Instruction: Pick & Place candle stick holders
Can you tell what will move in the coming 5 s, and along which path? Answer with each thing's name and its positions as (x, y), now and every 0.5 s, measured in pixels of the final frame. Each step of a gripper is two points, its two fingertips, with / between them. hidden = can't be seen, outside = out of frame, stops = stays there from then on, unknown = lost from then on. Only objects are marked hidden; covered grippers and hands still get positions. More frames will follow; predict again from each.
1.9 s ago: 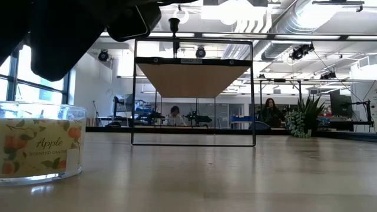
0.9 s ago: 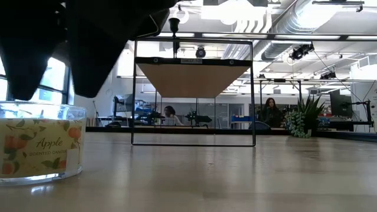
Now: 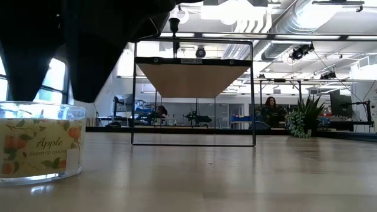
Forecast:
apple scented candle in glass jar: (38, 143) (38, 143) (40, 144) (45, 145) (45, 68) hidden hidden hidden hidden hidden hidden
robot's left gripper: (21, 102)/(80, 102) (24, 117)/(87, 122) (16, 136)/(86, 149) (34, 138)/(78, 145) (17, 100)/(52, 103) outside outside outside outside outside outside

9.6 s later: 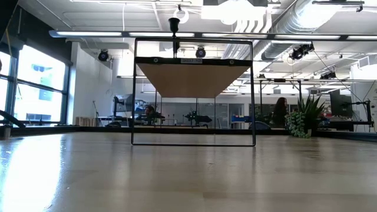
apple scented candle in glass jar: hidden hidden hidden hidden hidden hidden hidden hidden hidden (273, 9) (250, 27)
robot's right gripper: outside outside outside outside outside outside outside outside outside (262, 6)/(258, 21) (240, 28)/(234, 41)

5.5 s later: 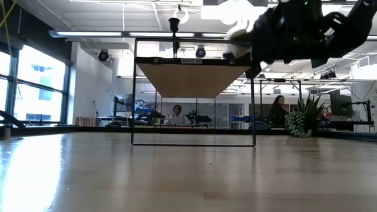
apple scented candle in glass jar: (237, 42) (222, 43) (222, 50) (222, 50) (222, 50) (222, 50) (226, 55) stops
robot's right gripper: (230, 41)/(224, 53) (216, 43)/(210, 55) (217, 54)/(211, 65) (217, 55)/(211, 66) (217, 56)/(211, 66) (217, 57)/(211, 67) (217, 56)/(211, 67) (215, 55)/(210, 66) (214, 51)/(209, 63) (212, 43)/(207, 55) (202, 21)/(198, 32)

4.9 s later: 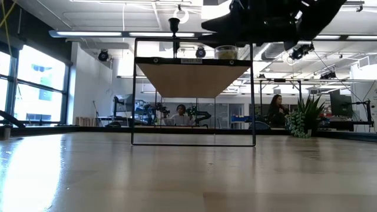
robot's right gripper: (203, 26)/(199, 38) outside outside outside outside outside outside outside outside outside outside

